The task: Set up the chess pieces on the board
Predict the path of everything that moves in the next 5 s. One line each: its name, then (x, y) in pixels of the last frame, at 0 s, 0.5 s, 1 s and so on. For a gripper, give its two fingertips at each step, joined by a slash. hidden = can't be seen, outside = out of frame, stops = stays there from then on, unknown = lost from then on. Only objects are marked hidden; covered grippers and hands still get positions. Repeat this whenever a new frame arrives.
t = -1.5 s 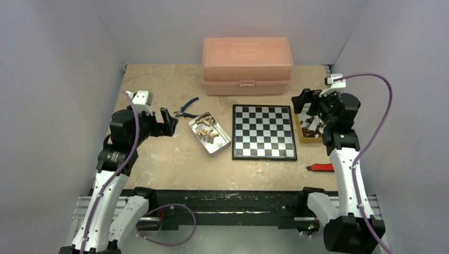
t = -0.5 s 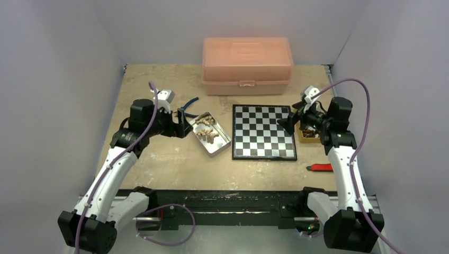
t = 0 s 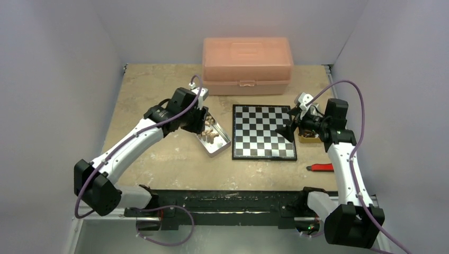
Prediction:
light wooden chess piece: (208, 138) (208, 138) (208, 138) (208, 138) (208, 138) (208, 138) (208, 138) (207, 136) (206, 137) (211, 139) (226, 144)
robot's left gripper: (194, 125)/(203, 128) (201, 131)/(205, 133) (207, 132)/(210, 134) (208, 133)/(210, 134) (208, 132)/(210, 133) (208, 132)/(210, 133) (208, 133)/(210, 135) (208, 133)/(209, 134) (205, 133)/(207, 134) (213, 134)/(214, 135) (228, 141)/(229, 141)

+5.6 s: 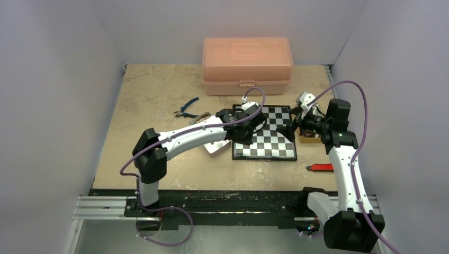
light wooden chess piece: (248, 145) (255, 147) (259, 149) stops
robot's left gripper: (245, 141)/(247, 142) (254, 144)/(256, 144) (259, 146)/(261, 146) (264, 146)/(265, 147) (265, 146)/(267, 147) (262, 146)/(263, 147) (261, 148)/(263, 148) (260, 149)/(262, 149) (261, 149)/(263, 150) (260, 149)/(265, 150) (255, 147)/(267, 152)
robot's right gripper: (277, 128)/(288, 112) (279, 124)/(293, 109) (282, 121)/(297, 108) stops

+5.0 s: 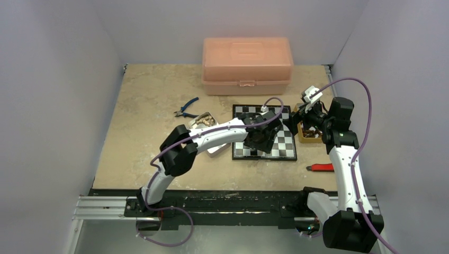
light wooden chess piece: hidden (212, 140) (212, 140) (212, 140) (212, 140) (212, 140) (212, 140) (212, 140) (212, 140) (212, 138) (216, 131)
robot's left gripper: (255, 148)/(267, 151) (250, 138)/(265, 146) (215, 126)/(227, 131) (200, 125)/(213, 131) (172, 122)/(190, 127) (154, 123)/(173, 128) stops
robot's right gripper: (283, 120)/(299, 108) (283, 121)/(299, 108) (280, 124)/(294, 109) (270, 138)/(275, 117) (243, 138)/(237, 116) (210, 137)/(205, 125) (212, 136)/(209, 127) (211, 137)/(209, 130) (211, 138)/(209, 132) (211, 137)/(210, 136) (210, 128)/(210, 128)

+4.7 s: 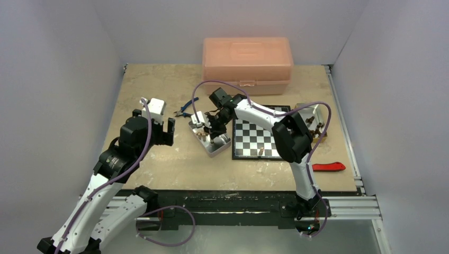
light wooden chess piece: (211, 138) (220, 127) (245, 136) (270, 144) (272, 149) (271, 149) stops
robot's right gripper: (210, 137)/(210, 137) (220, 124)/(220, 124) (271, 124)/(271, 123) (273, 141)/(273, 140) (273, 146)/(273, 146) (273, 146)/(273, 146) (272, 146)/(272, 146) (269, 146)/(269, 146) (269, 148)/(269, 148) stops

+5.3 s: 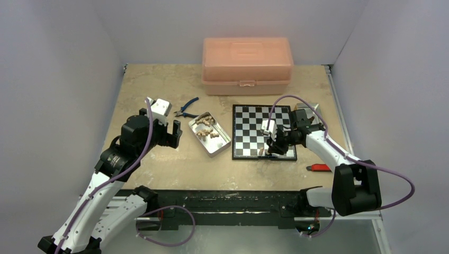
robot's left gripper: (162, 124)/(181, 131) (162, 124)/(181, 131) (175, 125)/(193, 132) (198, 126)/(209, 131) (202, 132)/(208, 135) stops
robot's right gripper: (268, 151)/(269, 147) (267, 153)/(270, 142) (269, 143)/(272, 129) stops

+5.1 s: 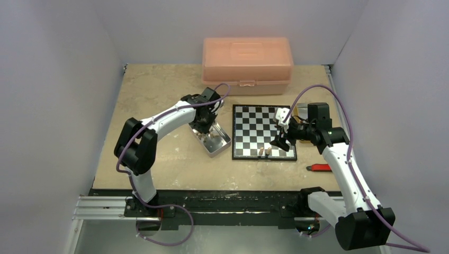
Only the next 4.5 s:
light wooden chess piece: (203, 135) (203, 136) (214, 138) (229, 144) (240, 148) (245, 148) (250, 148) stops
robot's left gripper: (203, 133)/(205, 134) (203, 134)/(205, 135) (213, 135)/(215, 135) (232, 142)/(233, 142) (243, 143)/(245, 143) (248, 144)/(249, 145) (247, 147)/(249, 148) stops

